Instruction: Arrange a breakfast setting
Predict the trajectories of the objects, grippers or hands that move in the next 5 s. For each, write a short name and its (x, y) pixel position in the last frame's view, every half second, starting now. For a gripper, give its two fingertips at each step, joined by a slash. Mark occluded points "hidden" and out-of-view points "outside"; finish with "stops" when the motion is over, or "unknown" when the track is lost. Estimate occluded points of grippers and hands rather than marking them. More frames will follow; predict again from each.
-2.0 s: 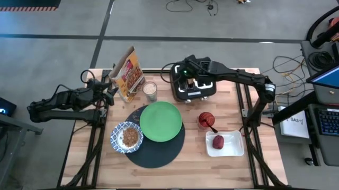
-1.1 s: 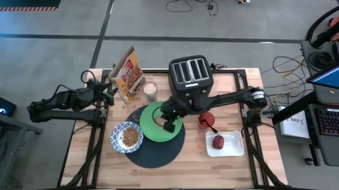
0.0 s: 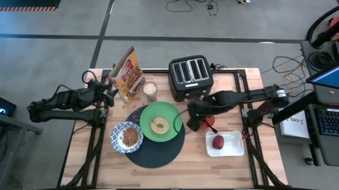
dark red fruit: (218, 142) (218, 142) (218, 142) (218, 142) (220, 141) (224, 139) (228, 137) (216, 123) (181, 110) hidden hidden
robot's right gripper: (192, 119)/(195, 114) (219, 134)/(223, 131) (221, 146)/(227, 143) (217, 147)/(225, 142) (214, 148)/(224, 143) (220, 147)/(227, 145) (227, 144)/(234, 141) (213, 128)/(218, 122) (181, 116)/(184, 109) (174, 120)/(175, 113) (174, 120)/(175, 112)

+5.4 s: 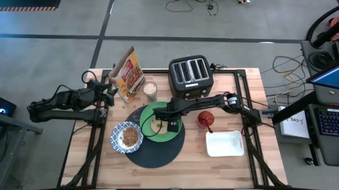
dark metal spoon: (208, 126) (208, 126) (208, 126) (208, 126) (208, 126) (208, 125) (206, 127) (205, 128) (206, 127) (204, 125) (196, 126)
red cup: (206, 119) (206, 119) (206, 119) (206, 119) (206, 119) (206, 119) (202, 125) (198, 131) stops
robot's right gripper: (172, 120)/(174, 111) (172, 119)/(174, 109) (190, 125)/(192, 115) (209, 137)/(211, 129) (211, 135)/(213, 127) (210, 131)/(211, 126) (209, 129)/(209, 129) (210, 128)/(210, 128) (211, 123)/(211, 123) (211, 118)/(211, 118) (198, 118)/(198, 118)

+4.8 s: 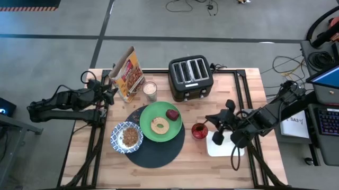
dark metal spoon: (203, 124) (185, 130) (168, 135) (157, 138) (156, 137) (157, 138) (158, 142) (160, 150) (163, 154) stops
robot's right gripper: (206, 117)/(206, 117) (181, 120)/(181, 120) (155, 129)/(155, 129) (143, 135)/(143, 135) (145, 136)/(145, 136) (145, 137)/(146, 136) (151, 140)/(152, 138) (158, 146)/(160, 144) (164, 159)/(165, 157) (165, 160)/(166, 158) (166, 157)/(166, 155)

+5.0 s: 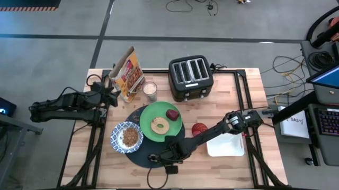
robot's left gripper: (114, 88)/(120, 91) (113, 87)/(119, 90) (116, 92)/(122, 95) (118, 94)/(124, 98) (118, 92)/(124, 96) (116, 89)/(122, 93) stops
robot's right gripper: (166, 157)/(166, 155) (162, 161)/(162, 159) (152, 166)/(153, 164) (160, 162)/(160, 160) (165, 161)/(165, 159) (163, 162)/(163, 157) (162, 161)/(162, 157) (163, 159)/(163, 158) (162, 157)/(162, 157) (155, 153)/(155, 153) (157, 149)/(156, 144)

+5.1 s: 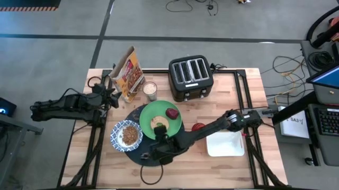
robot's left gripper: (115, 89)/(121, 92) (116, 92)/(121, 96) (128, 113)/(127, 116) (128, 117)/(128, 117) (132, 119)/(132, 119) (132, 119)/(132, 119) (133, 118)/(133, 118) (135, 111)/(135, 111) stops
robot's right gripper: (157, 146)/(156, 141) (165, 123)/(165, 119) (188, 107)/(188, 105) (204, 99)/(205, 96) (213, 99)/(213, 97) (217, 101)/(217, 99) (213, 104)/(213, 102) stops

